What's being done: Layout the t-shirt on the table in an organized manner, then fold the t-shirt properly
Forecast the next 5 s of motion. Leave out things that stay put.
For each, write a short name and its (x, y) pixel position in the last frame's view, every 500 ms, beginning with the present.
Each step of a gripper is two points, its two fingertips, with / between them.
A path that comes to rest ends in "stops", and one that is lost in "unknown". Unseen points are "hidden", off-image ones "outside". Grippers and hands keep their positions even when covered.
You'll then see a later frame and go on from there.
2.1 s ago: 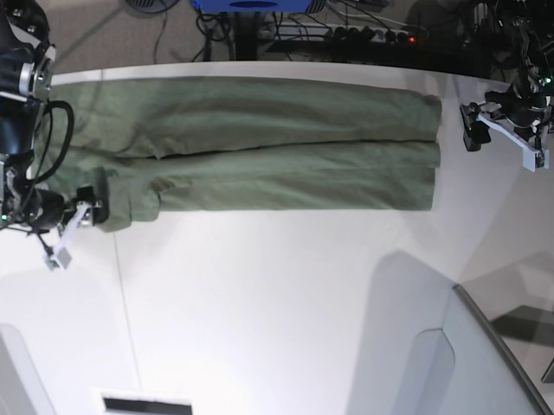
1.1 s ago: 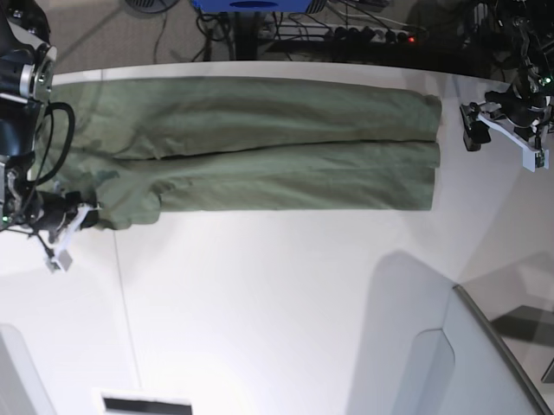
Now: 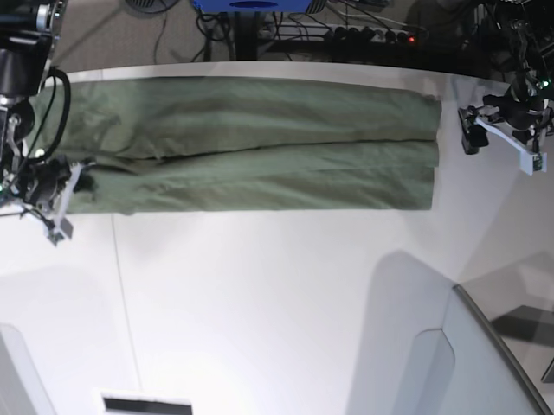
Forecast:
green t-shirt: (230, 146) (230, 146) (230, 145) (230, 145) (230, 147) (234, 151) (243, 154) (241, 154) (238, 154) (233, 156) (227, 157)
robot's left gripper: (511, 143)/(467, 151) (504, 150)/(459, 156) (496, 177)/(449, 182) (450, 153)/(413, 157) (413, 158)/(390, 158) (460, 178)/(457, 178) (391, 167)/(387, 167) (327, 173)/(323, 173) (312, 179)/(308, 178) (304, 177)/(301, 177) (285, 180)/(282, 179)
robot's right gripper: (86, 188)/(85, 188) (82, 154)/(80, 155) (71, 149)/(36, 159) (75, 146)/(41, 157) (75, 146)/(41, 156) (76, 142)/(41, 152) (77, 138)/(42, 149) stops

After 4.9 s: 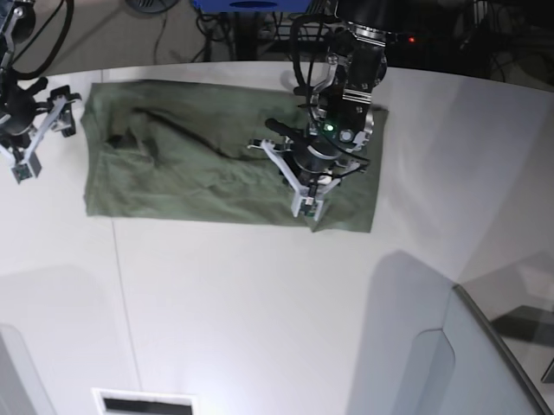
robot's left gripper: (290, 180)/(287, 179) (286, 180)/(282, 179) (277, 180)/(247, 170) (237, 184)/(194, 158) (255, 180)/(254, 180) (267, 158)/(267, 158) (428, 148)/(428, 148) (416, 138)/(415, 138) (393, 169)/(392, 169) (360, 177)/(360, 177) (358, 176)/(357, 176)
robot's right gripper: (78, 138)/(44, 148) (79, 137)/(45, 147) (79, 136)/(45, 147) (79, 136)/(45, 147) (79, 136)/(45, 147) (79, 137)/(44, 147) (72, 155)/(42, 147) (100, 153)/(75, 144) (120, 154)/(95, 147) (133, 155)/(111, 147) (128, 151)/(116, 146)

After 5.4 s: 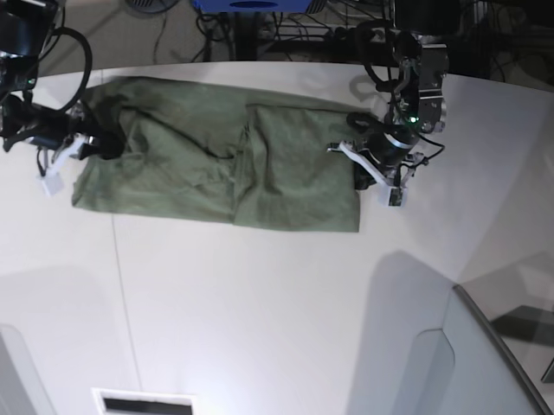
green t-shirt: (219, 157) (220, 162) (237, 162) (250, 162) (254, 162) (255, 162) (257, 162) (259, 162) (265, 162) stops
robot's left gripper: (356, 179)/(355, 179) (337, 180)/(336, 180) (313, 176)/(312, 176) (309, 175)/(309, 175) (312, 173)/(312, 173) (314, 175)/(313, 175) (334, 175)/(334, 175) (334, 175)/(333, 175) (334, 175)/(334, 174) (338, 179)/(337, 179) (409, 168)/(408, 168)
robot's right gripper: (123, 156)/(121, 156) (136, 175)/(134, 175) (209, 180)/(207, 180) (259, 188)/(257, 188) (270, 203)/(268, 202) (283, 194)/(281, 194) (285, 186)/(283, 185) (290, 180)/(289, 180) (311, 184)/(309, 183) (307, 182)/(305, 182) (315, 191)/(295, 184)

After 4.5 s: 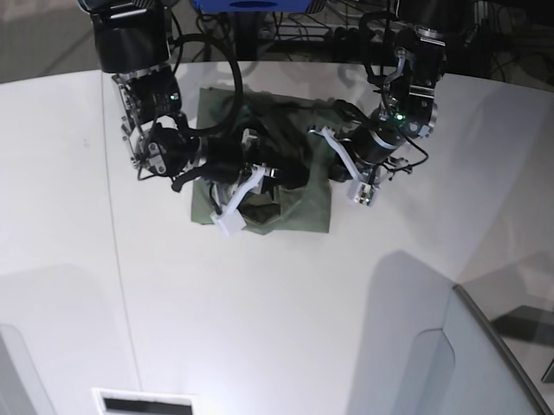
green t-shirt: (264, 162) (264, 162) (264, 162) (264, 162) (265, 161) (266, 162) (266, 164) (267, 164) (270, 165) (277, 166) (283, 166)
robot's left gripper: (338, 179)/(337, 179) (409, 168)/(408, 168) (431, 147)/(430, 147) (455, 141)/(455, 141) (489, 127)/(488, 127) (481, 125)/(481, 124) (483, 124)/(483, 124) (484, 129)/(484, 129) (474, 151)/(474, 151) (406, 194)/(406, 194) (314, 177)/(314, 177)
robot's right gripper: (307, 182)/(305, 182) (315, 191)/(295, 184) (347, 183)/(325, 181) (362, 186)/(339, 193) (253, 215)/(253, 215) (293, 221)/(293, 221) (287, 189)/(287, 189) (287, 156)/(287, 156) (311, 144)/(310, 144) (282, 188)/(281, 188) (209, 171)/(209, 170)

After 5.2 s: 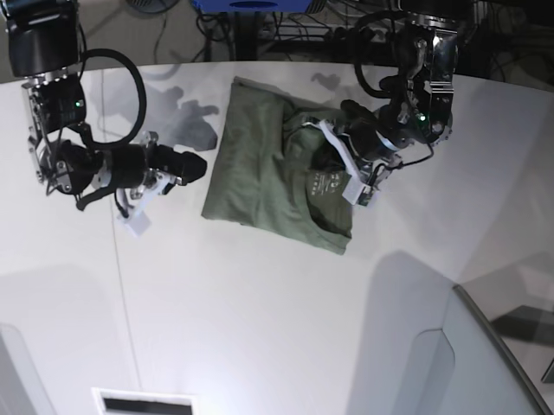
green t-shirt: (286, 167) (288, 165) (288, 164) (288, 165) (288, 166) (289, 168) (289, 169) (289, 173) (290, 178) (296, 178) (296, 178)
robot's left gripper: (318, 166)/(317, 166) (386, 173)/(385, 173) (321, 156)/(320, 156) (348, 139)/(348, 139) (350, 151)/(350, 151) (359, 146)/(358, 146) (357, 179)/(356, 179) (356, 158)/(356, 157) (365, 172)/(365, 172) (426, 203)/(423, 203) (400, 214)/(357, 214)
robot's right gripper: (206, 174)/(205, 173) (208, 169)/(207, 168) (212, 168)/(211, 167) (221, 155)/(221, 155) (279, 127)/(278, 127) (229, 122)/(229, 122) (286, 128)/(286, 128) (281, 121)/(280, 121) (255, 122)/(255, 122) (226, 173)/(225, 173) (182, 176)/(181, 176)

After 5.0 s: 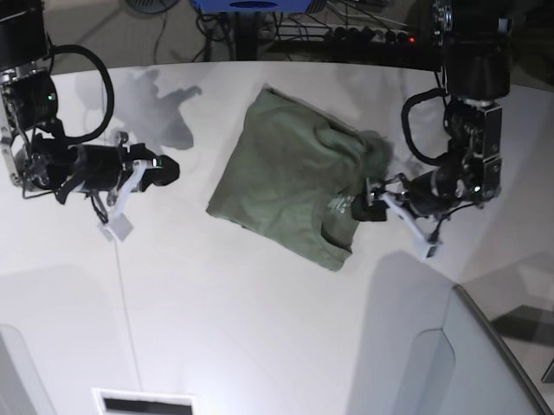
green t-shirt: (296, 178) (297, 178) (295, 172) (285, 166) (258, 172) (246, 168) stops
robot's left gripper: (400, 214)/(357, 214) (362, 215)/(324, 209) (336, 208)/(331, 206) (299, 213)/(295, 208) (252, 218)/(249, 211) (235, 211)/(233, 205) (245, 244)/(232, 210) (291, 282)/(285, 274) (315, 255)/(295, 228) (313, 236)/(300, 220) (308, 227)/(296, 213)
robot's right gripper: (182, 176)/(181, 176) (182, 182)/(182, 182) (176, 175)/(176, 175) (160, 172)/(160, 172) (138, 176)/(138, 176) (123, 176)/(122, 176) stops

